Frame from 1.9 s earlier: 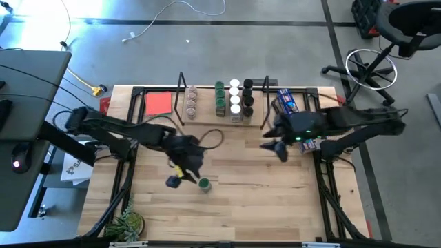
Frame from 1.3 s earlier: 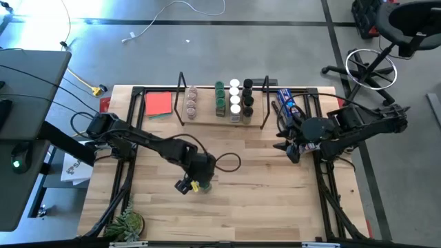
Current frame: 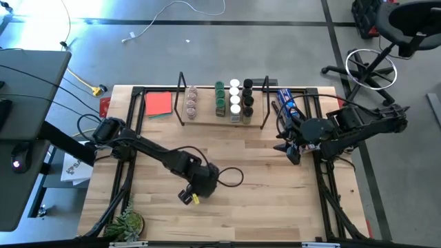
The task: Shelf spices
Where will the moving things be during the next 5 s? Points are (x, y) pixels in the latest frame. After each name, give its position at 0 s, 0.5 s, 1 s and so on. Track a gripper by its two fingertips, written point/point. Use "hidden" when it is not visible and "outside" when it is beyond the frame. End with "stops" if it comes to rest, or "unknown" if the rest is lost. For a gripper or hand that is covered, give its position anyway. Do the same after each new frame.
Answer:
green-lidded spice jar: hidden (221, 154) hidden hidden hidden hidden hidden hidden hidden (220, 113) (220, 114)
robot's left gripper: (210, 188)/(203, 195) (223, 152)/(221, 161) (223, 116)/(222, 124) (223, 111)/(222, 121) (221, 108)/(222, 118) (221, 107)/(222, 117) (221, 106)/(221, 116) (221, 105)/(222, 117) (220, 100)/(221, 113) (219, 105)/(220, 118) (219, 116)/(221, 123)
robot's right gripper: (274, 148)/(277, 138) (273, 144)/(276, 135) (273, 143)/(277, 134) (273, 143)/(277, 134) (273, 141)/(277, 132) stops

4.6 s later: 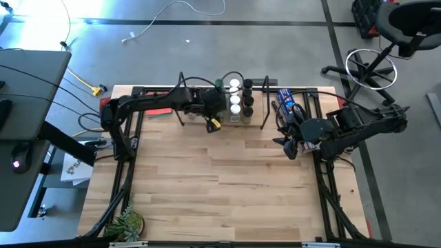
robot's left gripper: (217, 106)/(219, 118) (220, 120)/(221, 125) (224, 124)/(224, 124) (225, 119)/(225, 119) (224, 115)/(224, 115) (226, 109)/(226, 109) (197, 95)/(197, 95) (185, 109)/(185, 109) (179, 115)/(179, 115) (177, 127)/(177, 127) (174, 133)/(174, 133)
robot's right gripper: (273, 140)/(277, 131) (274, 139)/(278, 129) (274, 139)/(278, 129) (274, 138)/(278, 129) (274, 138)/(278, 129) (284, 136)/(287, 126) (312, 134)/(312, 133) (293, 152)/(293, 152) (283, 147)/(283, 147) (278, 147)/(278, 147) (278, 147)/(278, 147)

